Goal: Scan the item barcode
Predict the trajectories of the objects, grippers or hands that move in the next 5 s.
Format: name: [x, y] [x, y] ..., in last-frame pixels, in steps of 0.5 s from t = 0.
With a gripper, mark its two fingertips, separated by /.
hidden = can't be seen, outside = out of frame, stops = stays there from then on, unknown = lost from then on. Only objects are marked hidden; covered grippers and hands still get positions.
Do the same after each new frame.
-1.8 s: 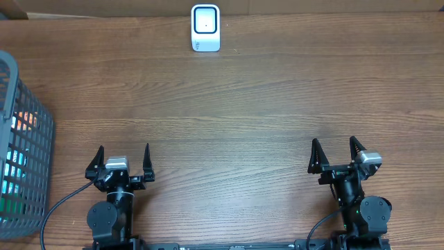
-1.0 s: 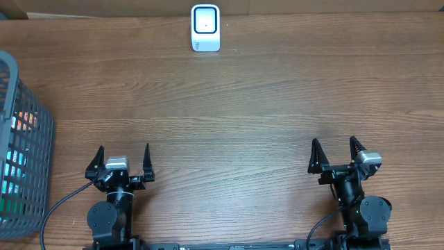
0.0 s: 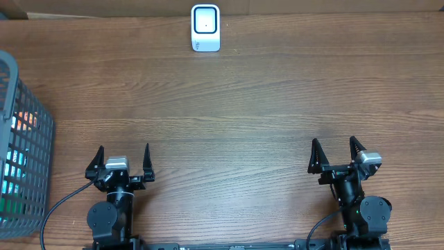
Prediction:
robot's left gripper: [105, 147]/[143, 146] [105, 147]/[143, 146] [105, 147]/[143, 146] [105, 147]/[143, 146] [105, 147]/[143, 146] [105, 147]/[143, 146] [101, 149]/[140, 145] [96, 147]/[137, 143] [85, 109]/[132, 112] [100, 84]/[142, 88] outside/[41, 78]

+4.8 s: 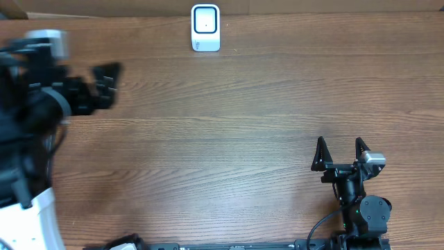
teal wipes packet: hidden hidden [8, 175] [8, 175] [11, 170] [18, 156] [25, 142] [25, 137] stops
small teal tissue pack: hidden hidden [17, 162] [17, 162] [19, 162] [25, 163] [31, 164] stops
robot's left gripper: [63, 70]/[108, 65] outside outside outside outside outside outside outside/[7, 145] outside/[0, 137] outside outside

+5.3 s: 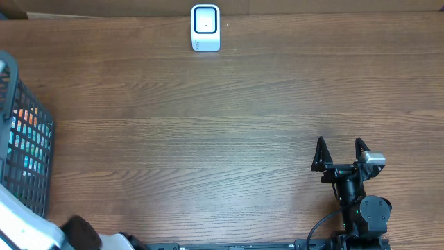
beige and brown snack pouch: hidden [177, 89] [198, 103] [212, 112] stops
teal wipes packet: [25, 135] [25, 135] [25, 135] [25, 135] [25, 135] [25, 135] [25, 135] [27, 136] [29, 138] [19, 125] [3, 104]
robot's left gripper: outside [146, 57]/[147, 57] [202, 100]/[210, 100] [183, 92]/[213, 88] [95, 56]/[135, 43] outside outside [7, 144]/[26, 125] [21, 135]/[21, 134] [10, 132]/[10, 132] outside

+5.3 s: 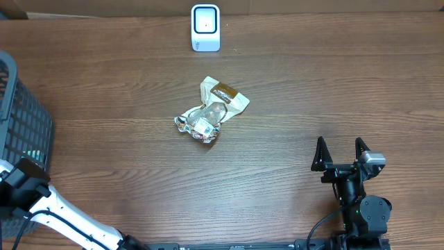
teal wipes packet: hidden [3, 57] [72, 77] [153, 116] [165, 135] stops
small orange packet: hidden hidden hidden [159, 100] [166, 116] stops
small teal tissue pack: [31, 162] [31, 162] [31, 162] [31, 162] [31, 162] [31, 162] [31, 162] [31, 161] [32, 159] [34, 158] [37, 154]
robot's left gripper: outside outside [73, 34]/[74, 34] [147, 108]/[148, 108] [153, 126]/[162, 123] [128, 76]/[143, 71] outside outside [2, 182]/[19, 157] [20, 165]/[35, 149] [32, 152]/[32, 152]

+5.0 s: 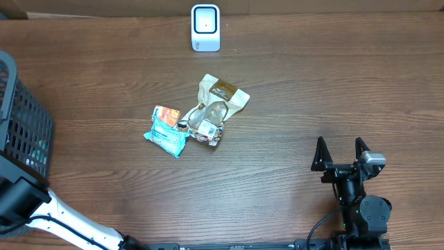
small teal tissue pack: [37, 154] [29, 157] hidden hidden [198, 110] [200, 121] [202, 129] stops
robot's left gripper: [32, 152]/[32, 152] outside outside [133, 73]/[133, 73] [202, 104]/[202, 104] [185, 109]/[199, 108] [53, 84]/[77, 70] outside outside outside outside/[8, 197]

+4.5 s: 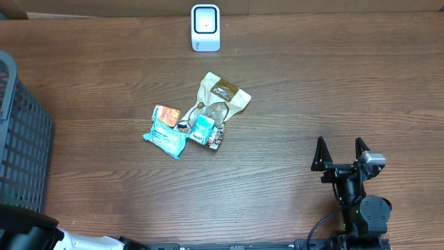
jar with green lid: [10, 206] hidden hidden hidden hidden hidden [153, 49] [187, 67] [226, 92] [248, 103] [221, 101]
robot's left gripper: outside outside/[8, 197] [10, 226]/[21, 196] [12, 221]/[21, 199] outside outside [93, 41]/[118, 36] [177, 65]/[194, 72] [222, 86]/[234, 98] [242, 89]/[251, 104] [204, 79]/[219, 92]

